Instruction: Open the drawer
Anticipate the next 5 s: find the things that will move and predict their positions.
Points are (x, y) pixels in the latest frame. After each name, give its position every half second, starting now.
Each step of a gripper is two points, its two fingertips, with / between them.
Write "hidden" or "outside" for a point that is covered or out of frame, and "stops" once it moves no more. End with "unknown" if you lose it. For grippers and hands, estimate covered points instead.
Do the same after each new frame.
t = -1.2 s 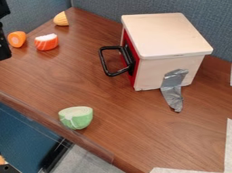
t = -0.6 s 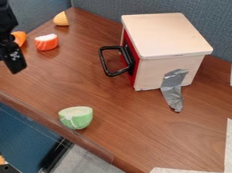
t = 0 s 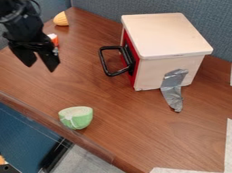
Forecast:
red-fronted wooden drawer with black handle: (159, 57) (159, 57) (159, 57) (159, 57) (159, 57) (159, 57) (158, 57) (148, 57) (131, 58) (113, 58) (110, 58)
black robot gripper: (29, 66)/(53, 71) (51, 62)/(75, 63) (69, 63)/(94, 62) (81, 65)/(105, 64) (88, 66)/(112, 64) (93, 68)/(114, 66) (98, 70)/(111, 69) (90, 71)/(97, 70) (72, 71)/(80, 69) (55, 71)/(62, 70) (43, 71)/(61, 68)

